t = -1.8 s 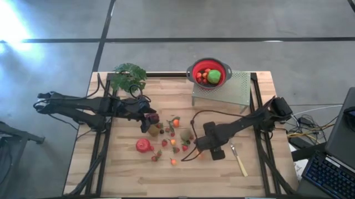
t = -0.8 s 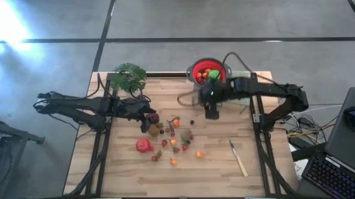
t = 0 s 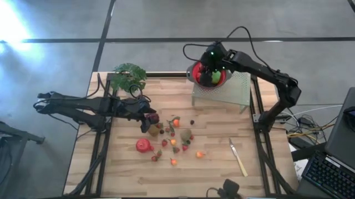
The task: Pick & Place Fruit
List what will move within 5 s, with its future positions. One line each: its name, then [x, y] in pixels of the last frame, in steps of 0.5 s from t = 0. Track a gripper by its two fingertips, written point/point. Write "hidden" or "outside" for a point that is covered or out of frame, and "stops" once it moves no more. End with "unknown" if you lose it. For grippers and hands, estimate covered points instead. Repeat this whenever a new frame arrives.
robot's right gripper: [200, 71]/[203, 65] [202, 70]/[206, 63] [202, 70]/[208, 62] [206, 75]/[210, 67] [202, 93]/[203, 86] [200, 115]/[199, 108] [199, 134]/[198, 128] [194, 147]/[193, 143] [192, 153]/[190, 148] [187, 156]/[185, 148] [185, 151]/[183, 143]

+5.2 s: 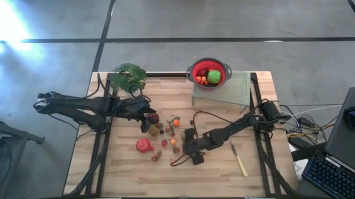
robot's right gripper: [185, 151]/[183, 144] [184, 150]/[183, 145] [184, 150]/[183, 145] [187, 138]/[186, 133] [192, 103]/[192, 98] [199, 75]/[201, 69] [199, 75]/[201, 70] [200, 76]/[202, 70] [199, 80]/[200, 75] [196, 100]/[196, 97] [202, 120]/[202, 120]

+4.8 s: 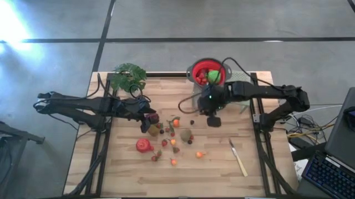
robot's left gripper: [156, 112]/[159, 120] [156, 112]/[159, 120] [156, 112]/[159, 120] [156, 112]/[159, 120] [156, 112]/[159, 120] [156, 114]/[159, 121] [155, 106]/[160, 114] [155, 103]/[159, 112] [149, 117]/[150, 127] [142, 133]/[140, 144] [142, 129]/[142, 140]
robot's right gripper: [201, 114]/[200, 113] [200, 132]/[199, 131] [191, 145]/[191, 145] [195, 145]/[195, 145] [198, 148]/[198, 148] [205, 137]/[205, 137] [209, 120]/[209, 120] [210, 125]/[210, 125] [202, 116]/[202, 116] [200, 116]/[200, 116] [192, 118]/[192, 118]

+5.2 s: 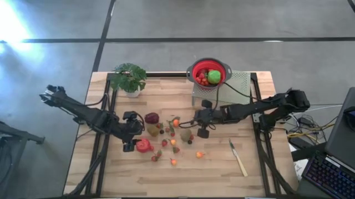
robot's right gripper: [193, 119]/[193, 118] [194, 124]/[195, 119] [191, 125]/[193, 119] [191, 123]/[192, 118] [190, 124]/[191, 119] [190, 123]/[191, 121] [190, 123]/[190, 121] [190, 111]/[190, 108] [202, 75]/[204, 72] [205, 67]/[207, 64] [205, 67]/[207, 64]

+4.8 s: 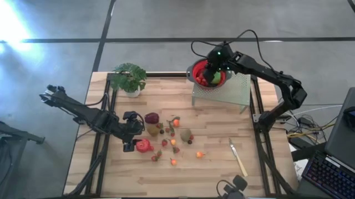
robot's right gripper: [205, 67]/[207, 65] [207, 66]/[209, 64] [206, 67]/[210, 63] [206, 66]/[209, 62] [197, 79]/[199, 76] [190, 111]/[190, 110] [194, 136]/[194, 136] [198, 145]/[198, 145] [200, 151]/[200, 149] [200, 156]/[200, 150] [200, 158]/[200, 150]

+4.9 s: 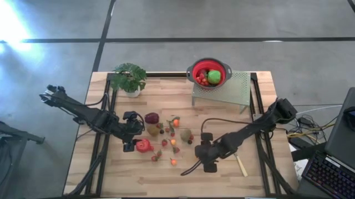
robot's right gripper: [200, 158]/[199, 150] [200, 158]/[200, 151] [198, 158]/[198, 153] [196, 160]/[196, 153] [194, 161]/[194, 153] [194, 159]/[194, 154] [194, 159]/[194, 154] [194, 159]/[193, 154] [194, 144]/[193, 138] [194, 105]/[195, 100] [199, 77]/[201, 72]

